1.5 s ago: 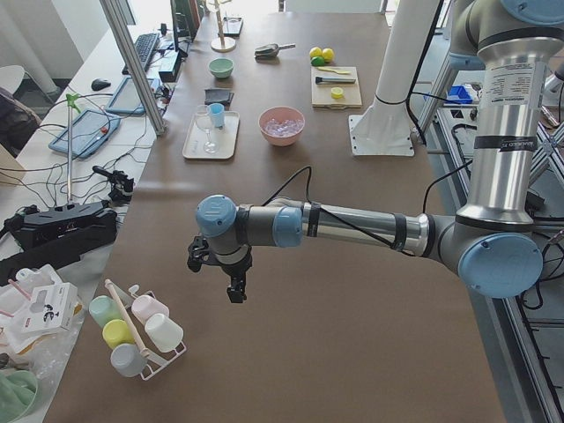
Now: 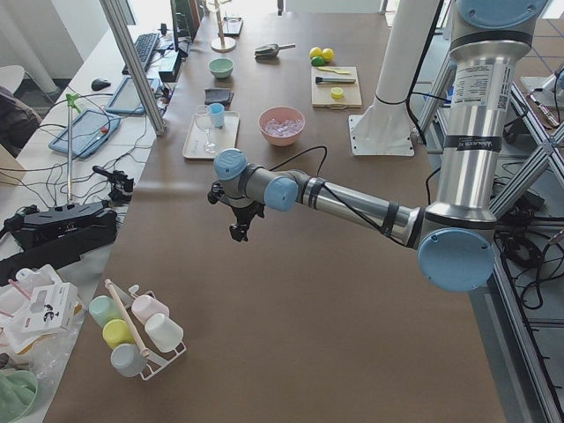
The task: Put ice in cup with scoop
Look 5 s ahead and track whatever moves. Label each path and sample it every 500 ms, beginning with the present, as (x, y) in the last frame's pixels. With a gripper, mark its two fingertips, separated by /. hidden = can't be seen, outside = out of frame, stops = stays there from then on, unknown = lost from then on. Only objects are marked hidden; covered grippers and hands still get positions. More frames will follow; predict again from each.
left gripper: (241, 241)/(235, 235) (257, 221)/(252, 215) (274, 200)/(269, 195) (282, 183)/(278, 178) (284, 168)/(282, 163) (287, 154)/(285, 148) (287, 150)/(285, 143) (287, 146)/(285, 139) (286, 142)/(286, 136) stops

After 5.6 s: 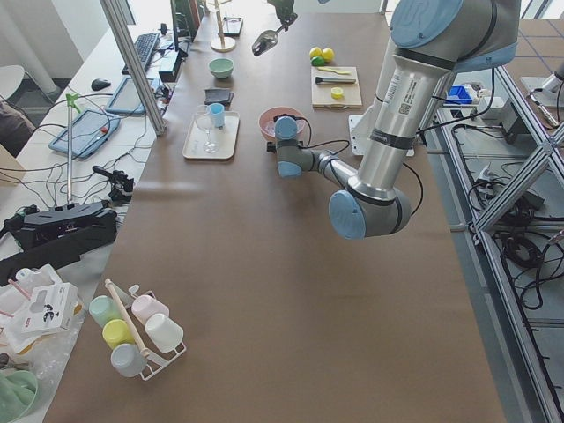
metal scoop: (267, 41) (271, 54) (275, 66) (279, 73) (282, 79) (285, 86) (287, 93) (288, 99) (288, 102) (287, 105) (286, 108)
right gripper: (286, 30)/(283, 27) (286, 38)/(282, 37) (286, 47)/(282, 46) (287, 52)/(284, 51) (289, 57)/(286, 57) (290, 64)/(287, 64) (291, 73)/(288, 73) (291, 80)/(288, 80) (291, 85)/(287, 85) (290, 89)/(287, 89) (289, 93)/(286, 93)

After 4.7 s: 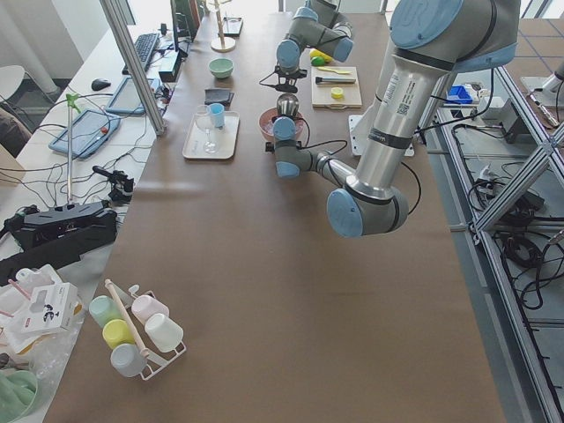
metal scoop: (287, 106) (285, 109) (284, 111) (283, 112) (281, 113) (280, 113) (278, 113) (277, 114) (276, 115) (274, 114) (272, 112)
clear ice cube: hidden (269, 130) (268, 131) (267, 131) (266, 131) (264, 141) (262, 155) (261, 160) stops

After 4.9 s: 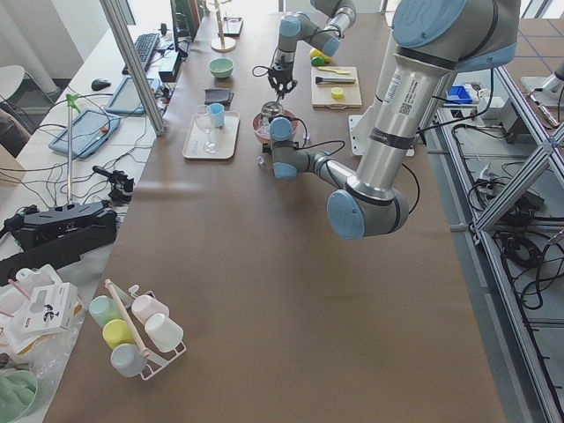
metal scoop: (272, 112) (270, 110) (267, 108) (256, 98) (244, 88) (236, 83) (233, 84) stops
clear ice cube: (260, 130) (254, 149) (248, 168) stops
left gripper: (281, 143)/(281, 139) (281, 143)/(281, 139) (281, 143)/(281, 139) (280, 144)/(280, 139) (278, 145)/(278, 138) (278, 146)/(277, 138) (279, 146)/(276, 139) (280, 146)/(276, 141) (266, 160)/(261, 155) (248, 203)/(244, 197) (231, 255)/(228, 248)
right gripper: (282, 98)/(279, 96) (282, 96)/(278, 94) (281, 95)/(278, 93) (274, 87)/(271, 85) (266, 78)/(263, 75) (260, 73)/(256, 70) (256, 72)/(253, 70) (253, 72)/(249, 69) (252, 70)/(248, 67) stops

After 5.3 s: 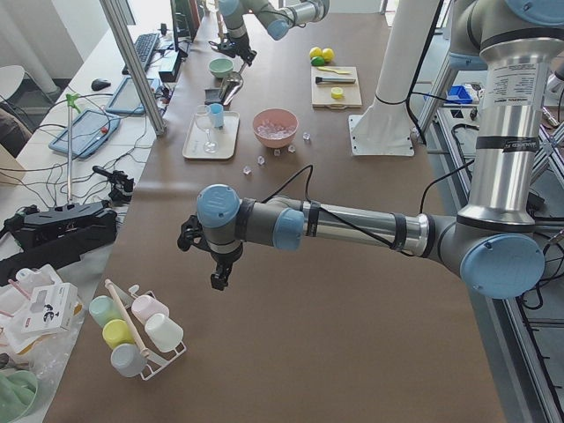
metal scoop: (232, 85) (243, 71) (253, 56) (263, 48) (268, 46) (271, 46) stops
left gripper: (219, 290)/(218, 282) (222, 300)/(220, 292) (224, 311)/(223, 302) stops
right gripper: (249, 65)/(246, 63) (264, 58)/(261, 55) (278, 50)/(276, 47) (287, 47)/(286, 43) (290, 46)/(290, 42) (292, 45)/(292, 41) (293, 46)/(293, 41) (291, 46)/(291, 40) (290, 37)/(290, 32) (289, 23)/(289, 18) (291, 16)/(291, 11)

